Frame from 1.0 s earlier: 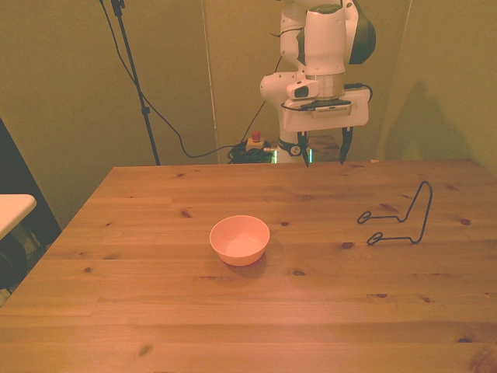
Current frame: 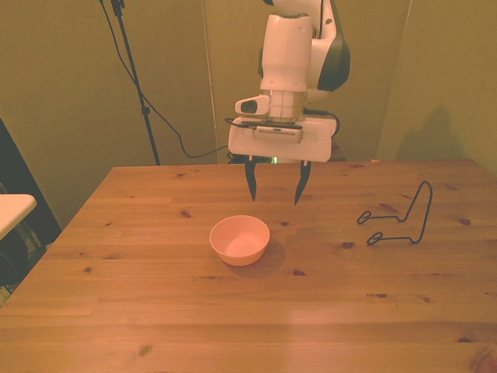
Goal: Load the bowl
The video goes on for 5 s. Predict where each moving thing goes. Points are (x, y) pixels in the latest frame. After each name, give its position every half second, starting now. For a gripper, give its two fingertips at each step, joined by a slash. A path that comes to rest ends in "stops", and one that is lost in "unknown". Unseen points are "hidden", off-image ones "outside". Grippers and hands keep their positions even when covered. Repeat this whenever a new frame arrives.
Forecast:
pink plastic bowl: (240, 240) (240, 240) (240, 240) (241, 240) (259, 230) (303, 203) (369, 191) (382, 188) (388, 193) (395, 201) (398, 206)
robot gripper: (254, 200)/(295, 205) (248, 235)/(288, 241) (248, 245)/(283, 251) (257, 248)/(276, 251) (280, 234)/(289, 237) (324, 196)/(333, 203) (387, 176)/(396, 179) (396, 171)/(407, 173) (400, 177)/(411, 178) (406, 184)/(418, 184) (411, 191)/(420, 188)

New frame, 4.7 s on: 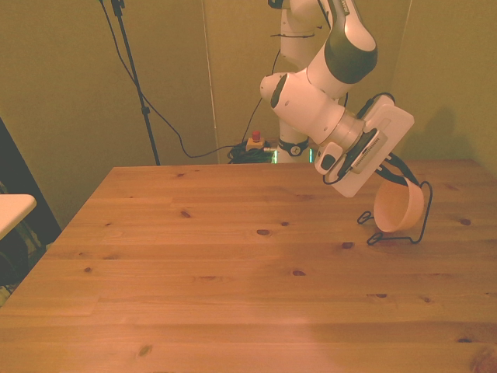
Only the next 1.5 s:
robot gripper: (408, 186)/(420, 186) (412, 194)/(420, 189) (397, 190)/(408, 178) (361, 173)/(383, 152)

